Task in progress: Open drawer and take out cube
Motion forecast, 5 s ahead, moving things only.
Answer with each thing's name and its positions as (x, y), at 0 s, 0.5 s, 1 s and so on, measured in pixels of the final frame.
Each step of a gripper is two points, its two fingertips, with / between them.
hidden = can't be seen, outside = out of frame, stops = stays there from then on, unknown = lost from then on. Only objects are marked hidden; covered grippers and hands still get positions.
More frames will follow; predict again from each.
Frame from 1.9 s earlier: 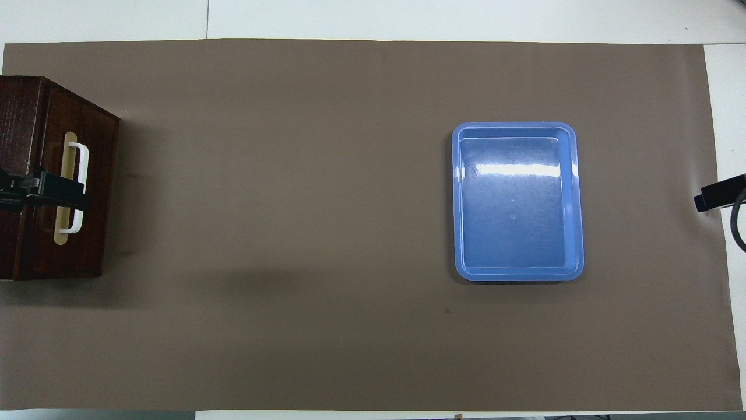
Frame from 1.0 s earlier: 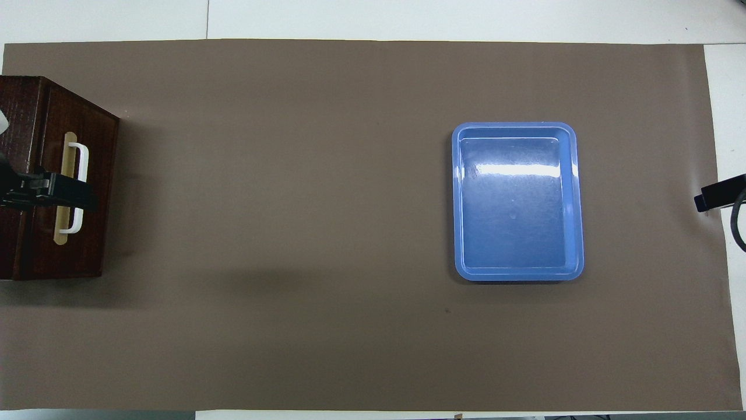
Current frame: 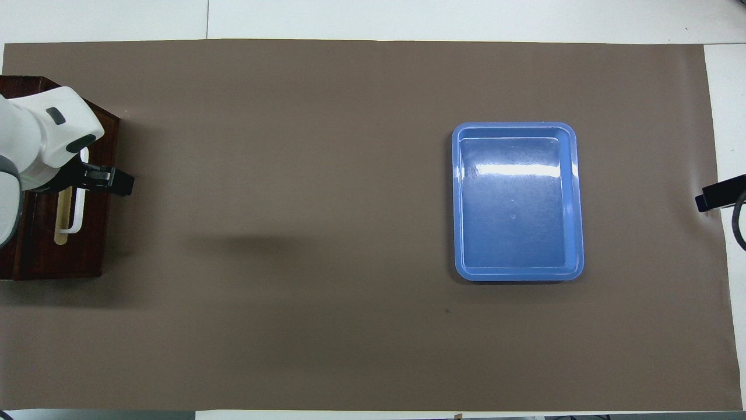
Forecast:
wooden drawer with white handle: (35, 187) (35, 187) (35, 187) (35, 187) (35, 187) (36, 187) (45, 187) (59, 187) (73, 187) (85, 187) (89, 187)
robot's left gripper: (120, 188)/(58, 179) (140, 169)/(85, 157) (126, 172)/(72, 159) (124, 178)/(71, 164) (125, 181)/(73, 168) (129, 183)/(77, 170) (144, 182)/(94, 167) (167, 182)/(119, 167) (183, 188)/(135, 174) (200, 191)/(152, 177) (200, 192)/(152, 177)

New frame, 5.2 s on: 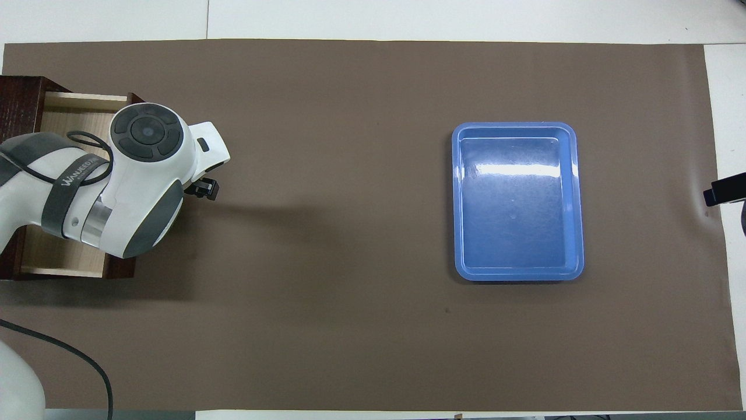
yellow cube: hidden hidden (96, 191) (96, 191) (96, 191) (96, 191) (96, 191) (96, 191) (94, 197) (92, 193) (107, 157)
robot's left gripper: (198, 190)/(150, 175) (188, 179)/(133, 166) (150, 156)/(89, 167) (85, 146)/(42, 188) (83, 158)/(57, 206) (94, 160)/(69, 206) (94, 166)/(71, 209) (99, 170)/(77, 211) (98, 180)/(85, 205) (85, 165)/(73, 192) (107, 140)/(99, 170)
robot's right gripper: outside/(712, 197) outside/(712, 197) outside/(712, 197) outside/(712, 197) outside/(713, 197) outside/(712, 197) outside/(712, 197) outside/(711, 197) outside/(711, 197) outside/(708, 198) outside/(690, 193)

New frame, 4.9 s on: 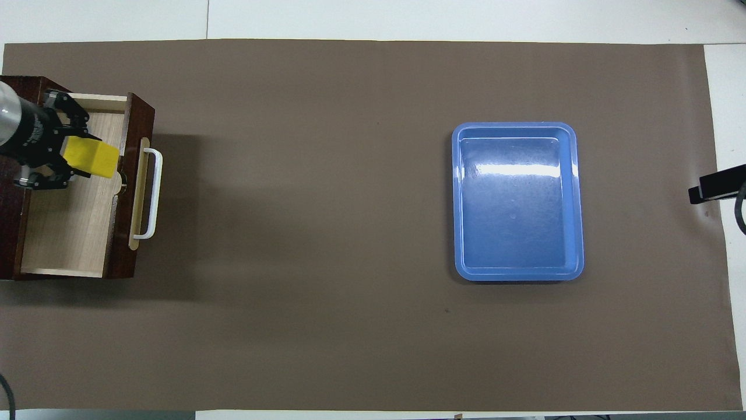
yellow cube: (91, 156) (201, 158) (270, 163) (291, 162) (300, 161) stops
robot's left gripper: (90, 141)/(81, 171) (202, 145)/(202, 176) (261, 150)/(264, 180) (284, 149)/(287, 180) (293, 148)/(295, 179) stops
robot's right gripper: outside/(696, 195) (663, 209)/(612, 186) (532, 217)/(499, 174) (424, 220)/(404, 173) (376, 209)/(371, 158) (345, 205)/(345, 152) (322, 196)/(325, 143) (318, 197)/(321, 144) (314, 201)/(315, 147) stops

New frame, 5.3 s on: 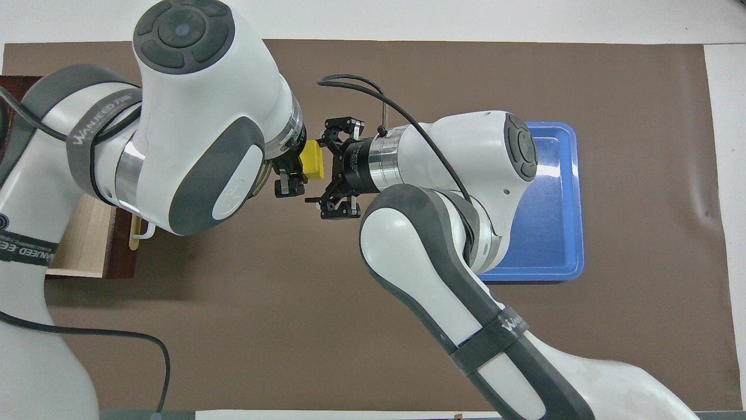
wooden drawer with white handle: (89, 187) (89, 187) (89, 187) (89, 187) (89, 187) (89, 187) (89, 187) (87, 187) (72, 187) (41, 187) (35, 187)
yellow cube: (305, 160) (305, 160) (305, 160) (314, 151) (323, 141) (411, 110) (489, 108) (492, 133) (493, 151) (513, 185) (520, 198)
robot's left gripper: (297, 149)/(299, 180) (296, 147)/(298, 178) (296, 146)/(298, 177) (297, 133)/(298, 187) (293, 131)/(292, 185) (253, 137)/(250, 187) (195, 143)/(189, 191) (158, 142)/(150, 189) (117, 144)/(106, 191) (68, 145)/(54, 192) (60, 146)/(46, 193)
robot's right gripper: (309, 187)/(311, 148) (308, 180)/(309, 147) (308, 179)/(309, 146) (305, 177)/(306, 143) (328, 161)/(331, 128) (413, 130)/(418, 99) (496, 127)/(499, 99) (489, 151)/(489, 126) (493, 165)/(492, 141) (508, 200)/(506, 175) (510, 210)/(509, 186)

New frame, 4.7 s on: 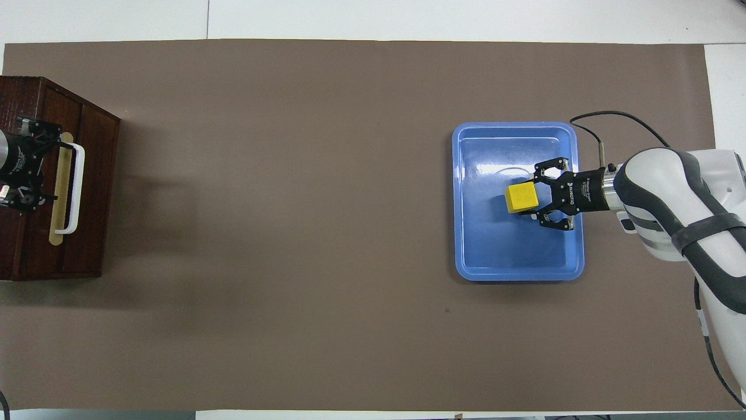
yellow cube: (521, 197) (519, 198) (511, 201) stops
robot's left gripper: (61, 146)/(47, 193) (62, 146)/(48, 193) (102, 142)/(77, 186) (90, 150)/(43, 185) (73, 182)/(14, 197) (95, 178)/(39, 189) (110, 197)/(52, 205) (113, 201)/(53, 206) (110, 199)/(49, 203) (113, 205)/(52, 203) (115, 206)/(54, 204)
robot's right gripper: (518, 209)/(516, 184) (506, 212)/(505, 187) (504, 214)/(503, 190) (507, 223)/(505, 183) (506, 214)/(505, 172) (544, 175)/(532, 125) (622, 163)/(582, 124) (711, 158)/(647, 158) (745, 177)/(683, 191) (745, 202)/(684, 214) outside/(696, 210)

